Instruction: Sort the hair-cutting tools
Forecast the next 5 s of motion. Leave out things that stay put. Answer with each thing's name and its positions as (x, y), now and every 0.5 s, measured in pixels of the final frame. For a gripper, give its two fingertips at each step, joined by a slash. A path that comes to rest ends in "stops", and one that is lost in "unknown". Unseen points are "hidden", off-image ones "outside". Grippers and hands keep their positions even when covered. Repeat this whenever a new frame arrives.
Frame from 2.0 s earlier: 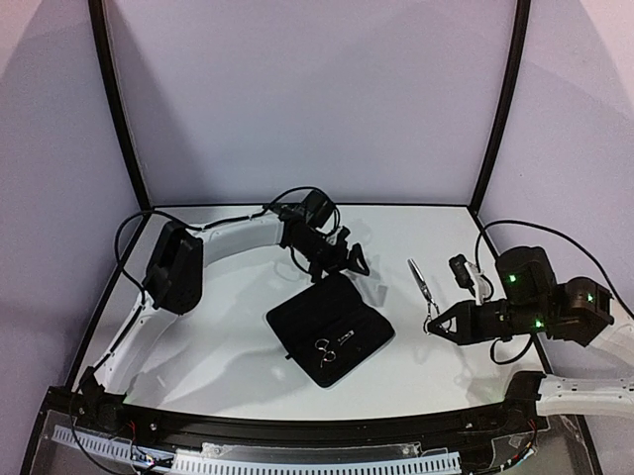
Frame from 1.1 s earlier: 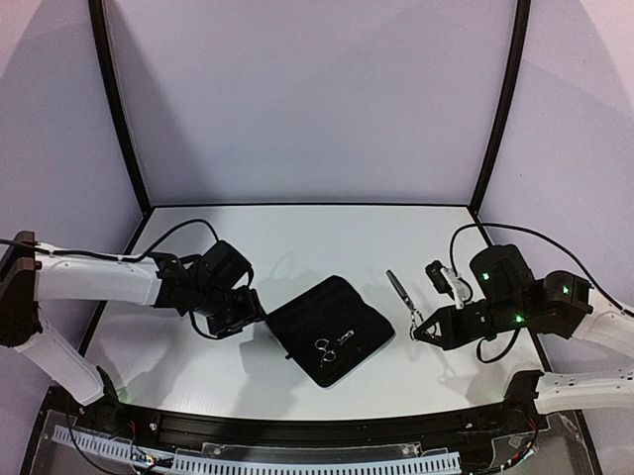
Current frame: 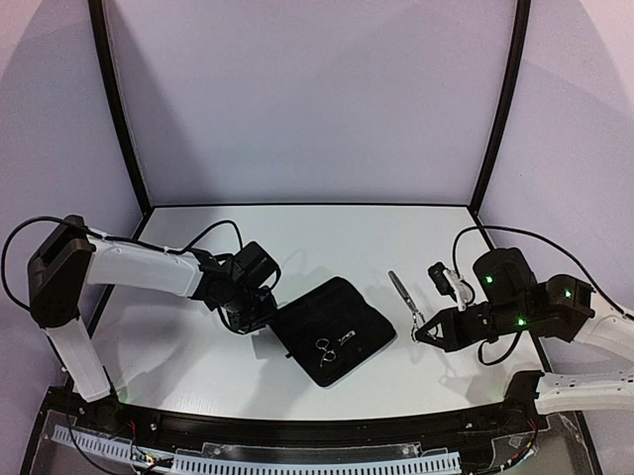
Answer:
black zippered tool case: (332, 330) (336, 331) (332, 320) (327, 310) (324, 303) stops
silver thinning shears: (409, 307) (404, 317) (389, 325) (373, 334) (366, 336) (367, 335) (367, 337) (364, 343) (359, 343) stops
silver hair scissors: (335, 345) (336, 346) (326, 334) (316, 321) (310, 314) stops
left gripper: (277, 313)/(273, 317) (283, 313)/(279, 317) (289, 293)/(285, 297) (295, 273)/(291, 277) (292, 249)/(285, 257) (283, 272)/(275, 283) (283, 314)/(276, 325) (283, 320)/(280, 324) stops
right gripper: (414, 333)/(416, 337) (411, 342)/(413, 346) (399, 348)/(402, 352) (387, 354)/(391, 357) (383, 354)/(387, 357) (384, 352)/(388, 355) (383, 352)/(387, 355) (380, 356)/(384, 359) (373, 354)/(377, 357) (371, 351)/(375, 354) (374, 339)/(382, 340)

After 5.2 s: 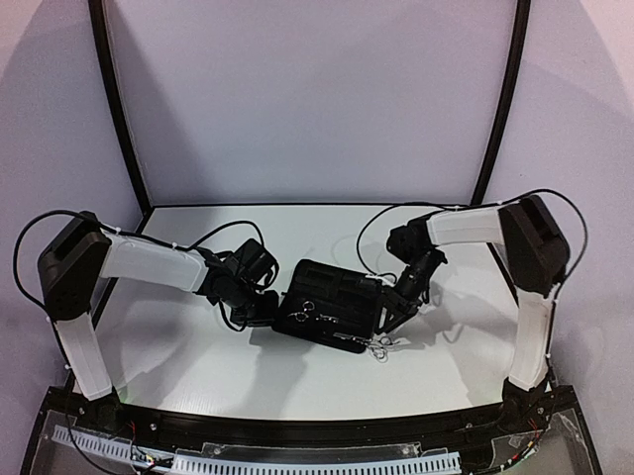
right gripper: (375, 332)/(386, 332) (376, 344)/(383, 345) (374, 344)/(381, 346) (373, 345)/(382, 350) (370, 346)/(382, 353) (368, 345)/(380, 351) (362, 345)/(375, 351) (367, 336)/(380, 342) (392, 341)/(407, 346) (379, 333)/(389, 342) (376, 330)/(382, 337)

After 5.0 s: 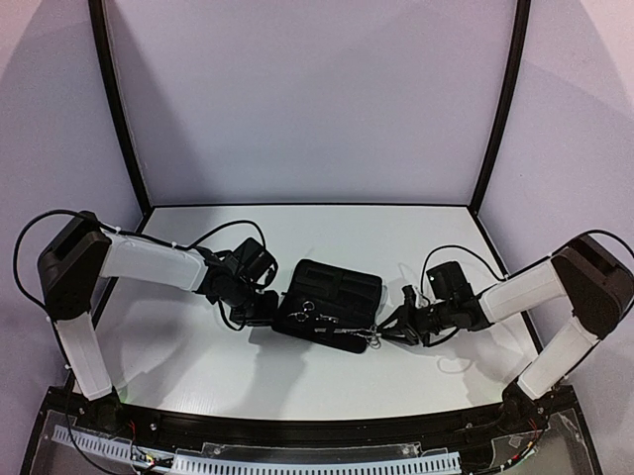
silver thinning shears: (352, 334) (350, 334) (348, 333) (347, 332) (344, 332) (342, 332) (339, 332) (333, 332) (328, 334) stops
left gripper: (279, 319)/(276, 323) (279, 319)/(276, 323) (278, 319)/(275, 323) (277, 319)/(274, 323) (277, 319)/(274, 323) (276, 319)/(274, 323) (275, 319)/(273, 323) (275, 319)/(273, 323) (275, 318)/(273, 323) (276, 317)/(273, 323) (272, 307)/(267, 314)
right gripper: (376, 330)/(382, 337) (375, 330)/(381, 337) (373, 331)/(379, 337) (372, 331)/(378, 337) (367, 335)/(372, 340) (362, 337)/(367, 342) (355, 338)/(360, 342) (341, 339)/(345, 342) (338, 335)/(343, 338) (356, 291)/(367, 296) (370, 260)/(386, 263)

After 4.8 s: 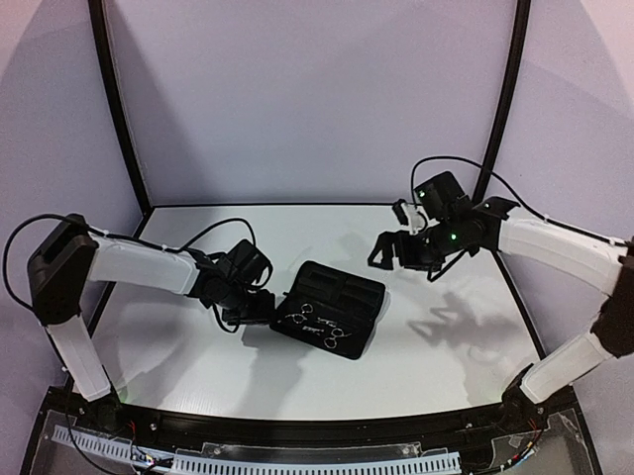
black zippered tool case: (329, 310) (329, 310) (338, 308) (341, 310) (332, 327) (332, 327) (332, 327) (333, 327) (333, 332) stops
left gripper: (276, 317)/(273, 323) (272, 316)/(266, 326) (296, 310)/(283, 321) (303, 308)/(288, 320) (284, 314)/(272, 322) (283, 299)/(275, 303) (287, 310)/(281, 316) (290, 313)/(286, 317) stops
right gripper: (369, 262)/(382, 268) (363, 267)/(388, 268) (361, 273)/(386, 278) (345, 288)/(370, 294) (323, 341)/(340, 347) (319, 347)/(333, 349) (315, 337)/(328, 339) (337, 319)/(353, 325) (336, 313)/(357, 327) (333, 315)/(352, 327) (326, 316)/(337, 322)

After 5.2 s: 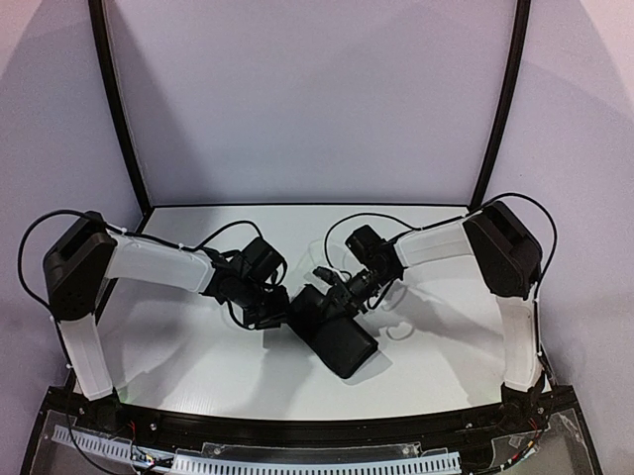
black zippered tool case: (331, 331) (353, 270) (359, 276) (359, 281) (360, 287) (361, 291) (361, 293) (360, 291) (354, 283) (368, 286) (367, 290)
left gripper: (292, 315)/(289, 319) (283, 227)/(277, 232) (320, 230)/(302, 245) (325, 241)/(311, 252) (330, 251)/(321, 260) (333, 260)/(328, 265) (331, 261)/(328, 265) (326, 260)/(324, 264) (302, 258)/(299, 264) (254, 274)/(247, 286) (309, 260)/(301, 265)
right gripper: (321, 316)/(329, 321) (345, 271)/(350, 276) (349, 279)/(354, 283) (349, 284)/(354, 288) (349, 289)/(354, 292) (350, 293)/(355, 296) (350, 295)/(354, 298) (347, 293)/(352, 296) (341, 286)/(346, 289) (354, 289)/(359, 292) (355, 293)/(360, 296)

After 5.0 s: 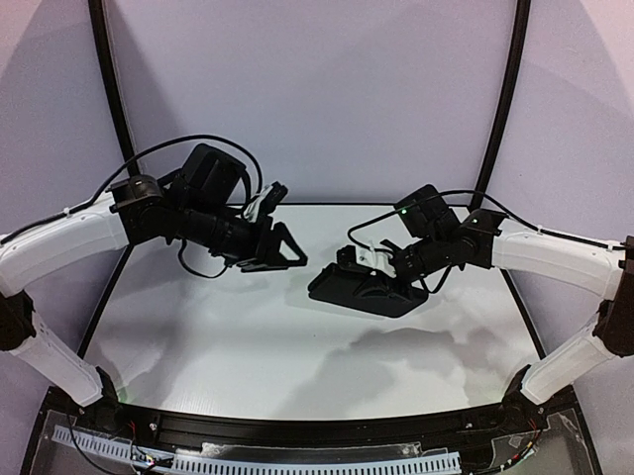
black zippered tool case: (368, 290) (366, 292) (367, 293) (367, 293) (362, 281) (364, 292) (375, 293) (382, 297) (365, 263) (350, 215) (344, 193)
left gripper: (307, 259)/(300, 264) (331, 266)/(320, 272) (331, 270)/(326, 277) (330, 270)/(328, 274) (318, 265)/(316, 269) (314, 281)/(312, 285) (325, 277)/(323, 280) (324, 281)/(321, 285) (264, 244)/(259, 249) (306, 258)/(303, 264) (325, 242)/(323, 248)
right gripper: (355, 293)/(360, 296) (354, 294)/(359, 297) (354, 295)/(359, 298) (354, 296)/(359, 299) (347, 285)/(352, 288) (350, 295)/(355, 298) (360, 294)/(365, 297) (366, 299)/(371, 302) (354, 264)/(359, 268) (345, 203)/(349, 206) (342, 177)/(346, 180)

